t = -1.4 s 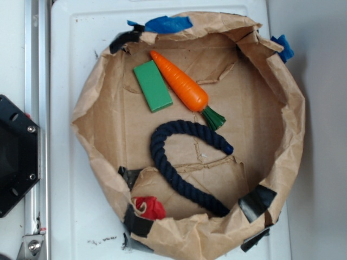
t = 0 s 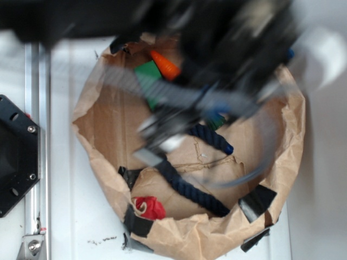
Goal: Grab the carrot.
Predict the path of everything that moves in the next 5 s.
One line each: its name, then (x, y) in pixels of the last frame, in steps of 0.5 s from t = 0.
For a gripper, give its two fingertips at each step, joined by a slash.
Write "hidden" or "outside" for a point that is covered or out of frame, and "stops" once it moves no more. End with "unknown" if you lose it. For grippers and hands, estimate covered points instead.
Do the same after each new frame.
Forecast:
orange toy carrot: (188, 90) (188, 90) (188, 90) (188, 90) (188, 90) (188, 90) (187, 90) (187, 90) (186, 93) (183, 100) (181, 106)
robot's right gripper: (207, 74)/(171, 128) (232, 51)/(198, 104) (215, 75)/(181, 120) (205, 85)/(171, 125) (196, 84)/(163, 121) (190, 87)/(157, 123) (206, 77)/(175, 111) (209, 76)/(179, 109) (210, 83)/(184, 111) (206, 87)/(186, 112) (200, 89)/(180, 119)

